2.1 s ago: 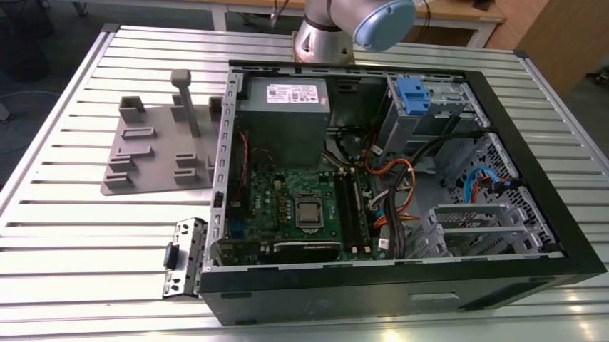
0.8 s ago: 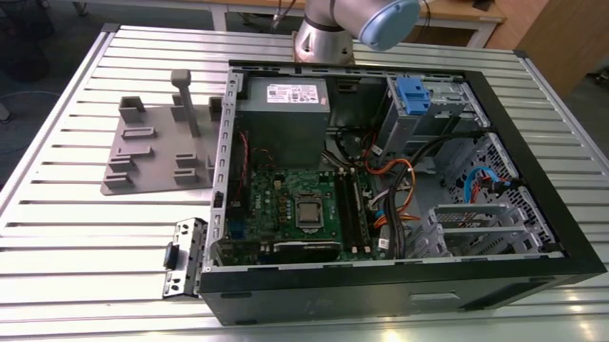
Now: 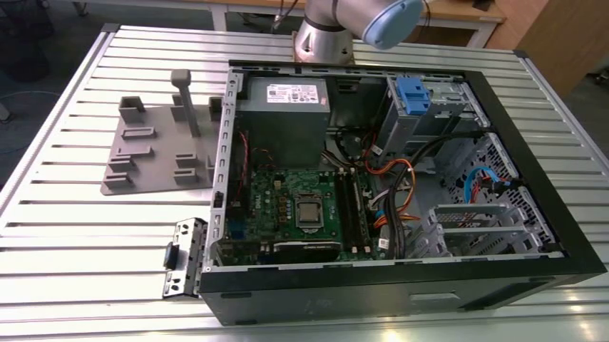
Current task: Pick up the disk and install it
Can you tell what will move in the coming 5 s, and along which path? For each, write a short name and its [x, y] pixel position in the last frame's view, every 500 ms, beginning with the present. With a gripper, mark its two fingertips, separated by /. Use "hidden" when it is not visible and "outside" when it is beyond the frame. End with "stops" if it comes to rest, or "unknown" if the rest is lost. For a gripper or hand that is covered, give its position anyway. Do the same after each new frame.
hard disk in blue caddy: hidden hidden hidden hidden hidden hidden [316, 1] [329, 2] [340, 2] [351, 3] [363, 4]

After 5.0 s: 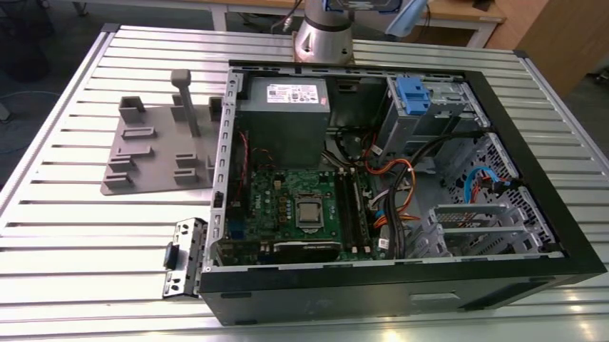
hard disk in blue caddy: [363, 4] [371, 4] [375, 6] [378, 9] [380, 13] [383, 17] [385, 22] [391, 30] [397, 38] [403, 45] [408, 54]
gripper: outside outside outside outside outside outside outside outside/[388, 0] [385, 2]/[391, 17] [388, 17]/[394, 33] [391, 31]/[397, 48]

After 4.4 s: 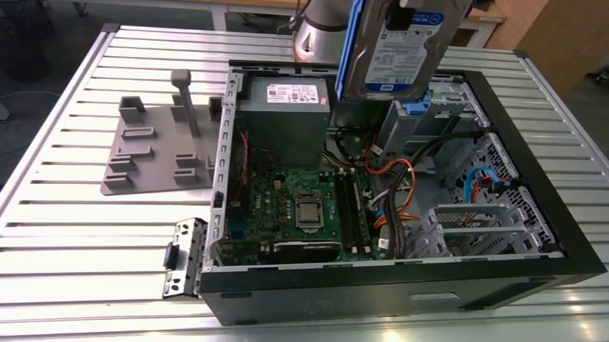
hard disk in blue caddy: [402, 44] [407, 52] [411, 61] [416, 72] [420, 84] [425, 95] [430, 108] [436, 121] [443, 132] [453, 142] [468, 148]
gripper: [387, 14]/[393, 30] [390, 29]/[396, 45] [393, 42]/[399, 59] [396, 54]/[402, 73] [399, 67]/[406, 87] [402, 79]/[409, 100] [405, 91]/[412, 114] [409, 103]/[417, 127] [413, 115]/[422, 140] [422, 126]/[431, 152] [440, 132]/[450, 158]

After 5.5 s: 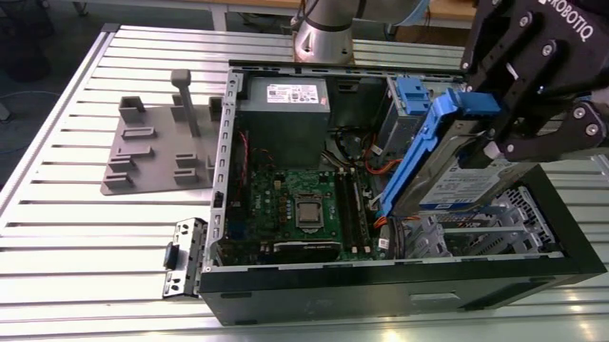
hard disk in blue caddy: [485, 154] [495, 159] [501, 165] [506, 169] [508, 170] [511, 171] [513, 172] [517, 171] [520, 171] stops
gripper: [455, 135]/[466, 161] [464, 141]/[475, 167] [470, 147]/[481, 173] [482, 153]/[493, 178] [495, 158]/[506, 182] [506, 158]/[518, 182] [510, 155]/[521, 179] [512, 152]/[523, 176] [516, 153]/[526, 177] stops

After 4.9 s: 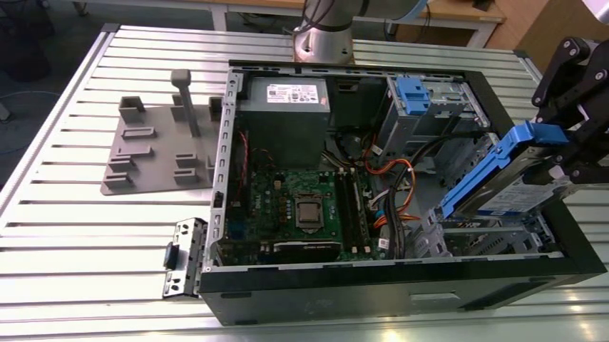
hard disk in blue caddy: [522, 172] [522, 172] [522, 173] [522, 175] [520, 176] [517, 178] [512, 183] [506, 188] [502, 192] [498, 197] [497, 198]
gripper: [519, 154]/[529, 177] [519, 154]/[529, 177] [519, 154]/[529, 178] [519, 156]/[530, 180] [516, 157]/[526, 181] [513, 160]/[523, 183] [508, 165]/[517, 188] [503, 170]/[512, 193] [498, 175]/[506, 198] [493, 180]/[501, 202] [492, 181]/[500, 203]

